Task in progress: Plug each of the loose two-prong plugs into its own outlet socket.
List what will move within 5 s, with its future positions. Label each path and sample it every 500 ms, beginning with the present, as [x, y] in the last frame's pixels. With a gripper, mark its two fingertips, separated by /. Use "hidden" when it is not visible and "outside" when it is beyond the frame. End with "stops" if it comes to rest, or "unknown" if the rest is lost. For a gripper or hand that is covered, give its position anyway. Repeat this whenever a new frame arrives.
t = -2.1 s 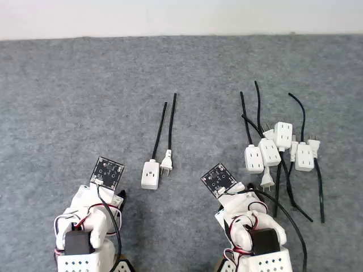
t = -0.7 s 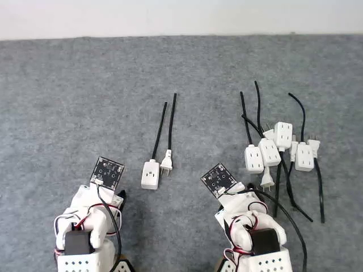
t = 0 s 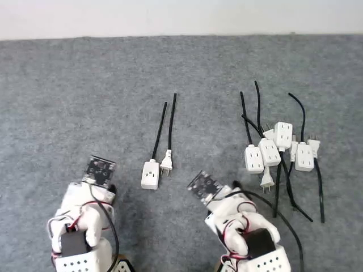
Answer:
left gripper: [86, 178]/[113, 185] [78, 164]/[103, 173] [65, 162]/[94, 170] [34, 127]/[86, 137] [55, 128]/[106, 127] [56, 131]/[106, 126] [53, 134]/[103, 125] stops
right gripper: [216, 194]/[235, 181] [228, 189]/[248, 180] [251, 184]/[277, 178] [269, 164]/[315, 158] [265, 140]/[309, 136] [218, 144]/[254, 139] [170, 152]/[199, 148] [163, 148]/[190, 150] [158, 148]/[183, 153] [159, 150]/[182, 153] [162, 153]/[182, 151]

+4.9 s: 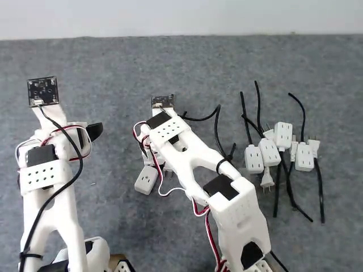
white two-prong plug with black cord: [170, 141] [170, 141] [170, 141] [173, 140] [173, 140] [172, 132] [162, 96] [143, 64] [124, 73] [106, 81] [122, 128]
white outlet socket with black cord: [157, 162] [157, 162] [157, 162] [157, 162] [157, 162] [153, 160] [147, 158] stops
left gripper: [54, 133]/[102, 124] [54, 133]/[102, 124] [54, 133]/[102, 124] [54, 133]/[102, 124] [54, 134]/[103, 124] [60, 132]/[108, 126] [76, 125]/[126, 125] [91, 115]/[142, 122] [95, 114]/[145, 129] [99, 112]/[148, 136] [98, 111]/[148, 135]
right gripper: [162, 153]/[182, 151] [163, 153]/[179, 151] [164, 153]/[178, 151] [169, 153]/[176, 152] [170, 153]/[177, 152] [169, 146]/[176, 145] [167, 121]/[174, 118] [159, 101]/[167, 96] [143, 111]/[153, 104] [127, 122]/[138, 112] [127, 133]/[139, 123]

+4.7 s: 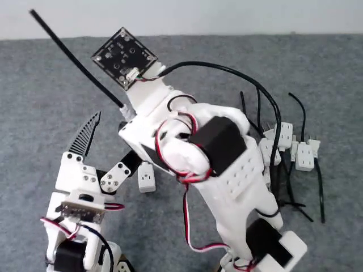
white two-prong plug with black cord: [98, 84] [137, 158] [176, 232] [187, 249] [187, 249] [187, 249] [187, 249] [187, 249] [187, 249] [185, 238] [178, 231]
left gripper: [100, 111]/[149, 139] [96, 111]/[147, 133] [91, 111]/[144, 126] [89, 119]/[138, 131] [79, 136]/[125, 146] [80, 145]/[124, 154] [83, 147]/[125, 156] [78, 147]/[120, 154] [71, 147]/[113, 152] stops
right gripper: [121, 126]/[132, 116] [131, 138]/[143, 127] [141, 149]/[153, 139] [167, 152]/[181, 142] [183, 176]/[198, 166] [178, 206]/[192, 196] [174, 228]/[190, 213] [175, 230]/[191, 215] [176, 227]/[192, 214] [175, 212]/[190, 202] [172, 181]/[188, 173]

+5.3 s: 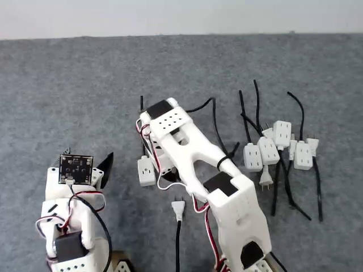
white two-prong plug with black cord: [178, 231] [178, 231] [178, 231] [178, 231] [181, 233] [187, 235] [187, 231] [187, 226] [188, 226] [189, 222] [188, 207]
right gripper: [170, 175]/[187, 168] [163, 180]/[179, 169] [176, 202]/[192, 190] [174, 214]/[189, 201] [172, 226]/[189, 211] [175, 223]/[194, 209] [174, 210]/[193, 196] [172, 197]/[192, 183] [176, 213]/[195, 199] [183, 216]/[201, 201] [180, 192]/[199, 180]

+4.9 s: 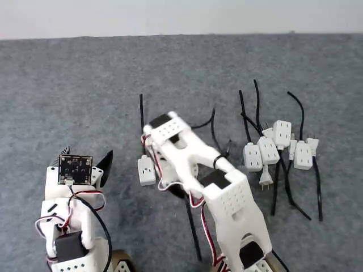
white two-prong plug with black cord: [188, 209] [187, 201] [186, 196] [186, 196] [186, 196] [184, 195] [183, 193] [179, 181] [170, 172] [166, 178] [164, 177]
left gripper: [69, 146]/[112, 150] [69, 146]/[112, 150] [69, 146]/[112, 150] [69, 146]/[112, 150] [69, 146]/[112, 150] [69, 146]/[113, 150] [70, 146]/[113, 150] [69, 144]/[112, 148] [77, 131]/[124, 141] [83, 125]/[132, 139] [86, 127]/[134, 140]
right gripper: [180, 195]/[199, 182] [179, 179]/[199, 169] [176, 169]/[197, 161] [173, 171]/[195, 163] [176, 174]/[198, 167] [175, 172]/[192, 167] [175, 171]/[187, 167] [169, 158]/[178, 154] [151, 154]/[159, 148] [141, 161]/[149, 154] [140, 161]/[148, 154]

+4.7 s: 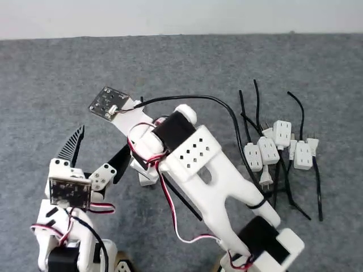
white two-prong plug with black cord: [166, 180] [163, 175] [161, 170] hidden hidden hidden hidden hidden hidden hidden hidden
left gripper: [84, 125]/[133, 140] [88, 128]/[135, 140] [92, 130]/[138, 141] [99, 133]/[142, 147] [87, 132]/[131, 142] [61, 142]/[105, 136] [33, 160]/[77, 136] [6, 179]/[49, 136] [0, 187]/[44, 138] [0, 192]/[44, 140] [0, 197]/[45, 142]
right gripper: [141, 162]/[149, 155] [140, 160]/[148, 153] [140, 159]/[148, 151] [140, 158]/[147, 151] [140, 160]/[147, 153] [139, 163]/[145, 155] [139, 165]/[143, 157] [138, 166]/[142, 158] [138, 162]/[141, 154] [137, 157]/[140, 149] [137, 152]/[140, 143]

